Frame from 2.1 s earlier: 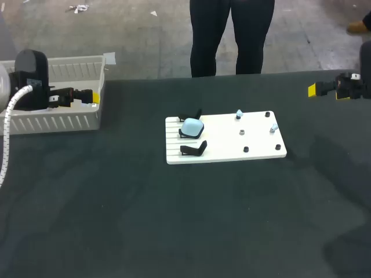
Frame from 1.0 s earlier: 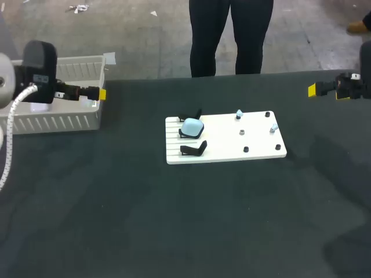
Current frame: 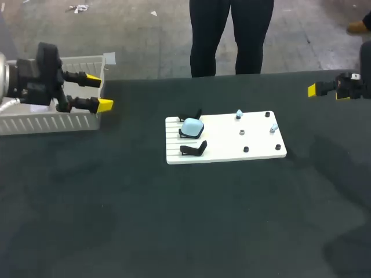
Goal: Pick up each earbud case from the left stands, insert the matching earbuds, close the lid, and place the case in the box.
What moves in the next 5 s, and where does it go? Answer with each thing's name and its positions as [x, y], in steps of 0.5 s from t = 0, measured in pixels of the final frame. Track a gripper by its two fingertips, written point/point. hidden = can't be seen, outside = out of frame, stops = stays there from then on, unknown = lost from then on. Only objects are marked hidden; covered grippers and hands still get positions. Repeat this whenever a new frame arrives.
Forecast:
robot's left gripper: [101, 84]/[111, 104] [135, 97]/[141, 121] [151, 106]/[156, 128] [159, 110]/[165, 134] [169, 114]/[176, 136] [172, 113]/[178, 137] [183, 113]/[188, 137] [187, 115]/[190, 138] [190, 119]/[192, 141] [190, 122]/[192, 139] [189, 122]/[191, 137]

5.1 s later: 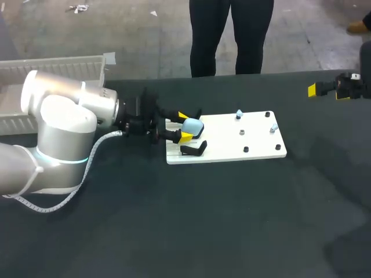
light blue earbud case: [192, 127] [192, 127] [192, 127] [192, 127] [192, 126] [193, 117] [194, 105] [210, 97] [223, 97] [229, 98] [230, 99]
robot's left gripper: [189, 122]/[191, 136] [191, 124]/[193, 137] [191, 125]/[193, 135] [192, 126]/[193, 134] [192, 127]/[193, 133] [191, 120]/[191, 125] [192, 106]/[193, 112] [210, 98]/[212, 104] [226, 96]/[227, 103] [230, 98]/[231, 105] [232, 100]/[232, 107]
robot's right gripper: [311, 94]/[337, 96] [311, 94]/[337, 96] [311, 94]/[337, 96] [311, 94]/[337, 96] [311, 94]/[337, 96] [311, 94]/[337, 96] [309, 96]/[335, 97] [273, 107]/[300, 104] [248, 112]/[275, 106] [241, 107]/[267, 102] [240, 103]/[266, 98]

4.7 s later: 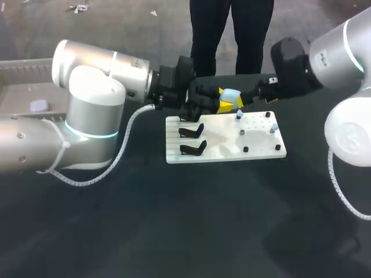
light blue earbud case: [230, 99] [230, 98] [216, 95] [205, 92] stops
robot's left gripper: [231, 99]/[232, 106] [231, 101]/[231, 107] [215, 96]/[216, 102] [209, 93]/[209, 99] stops
robot's right gripper: [240, 104]/[266, 100] [240, 101]/[266, 96] [255, 106]/[283, 99] [270, 117]/[303, 108] [275, 120]/[309, 110] [275, 124]/[310, 115] [276, 131]/[310, 121] [265, 135]/[296, 123] [267, 135]/[291, 124] [270, 134]/[285, 127] [269, 132]/[283, 127]

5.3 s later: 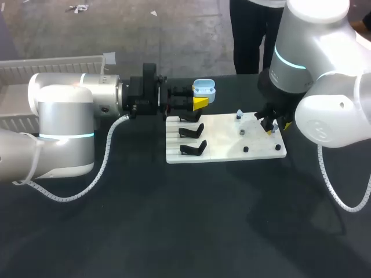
light blue earbud: [274, 127] [274, 127] hidden hidden hidden hidden [259, 102] [253, 99] [247, 97] [234, 88] [219, 79]
robot's right gripper: [270, 132]/[283, 127] [271, 132]/[282, 127] [273, 132]/[281, 128] [273, 130]/[278, 128] [271, 119]/[276, 117] [258, 105]/[264, 102] [260, 102]/[267, 100] [256, 104]/[263, 105] [249, 101]/[255, 105] [230, 82]/[237, 85] [217, 78]/[224, 80]

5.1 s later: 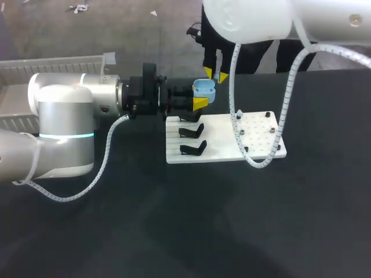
light blue earbud: [216, 77] [208, 82] [207, 83] [207, 84] [208, 85] [208, 86] [208, 86] [208, 89] stops
robot's right gripper: [215, 78]/[221, 80] [206, 83]/[213, 85] [206, 83]/[212, 85] [207, 85]/[213, 87] [207, 86]/[213, 88] [207, 87]/[213, 88] [207, 87]/[213, 89] [206, 90]/[213, 92] [202, 76]/[232, 85] [230, 80]/[265, 95] [239, 94]/[271, 108]

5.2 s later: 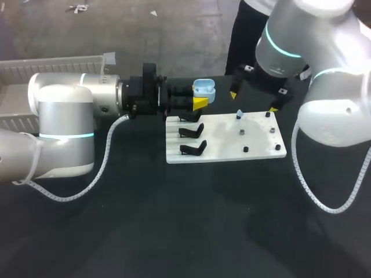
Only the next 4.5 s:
robot's right gripper: [237, 97]/[270, 109] [231, 100]/[263, 112] [227, 109]/[258, 120] [230, 111]/[255, 119] [233, 114]/[248, 118] [232, 115]/[247, 120] [233, 115]/[245, 119] [234, 115]/[245, 119] [235, 115]/[245, 119] [237, 116]/[243, 118]

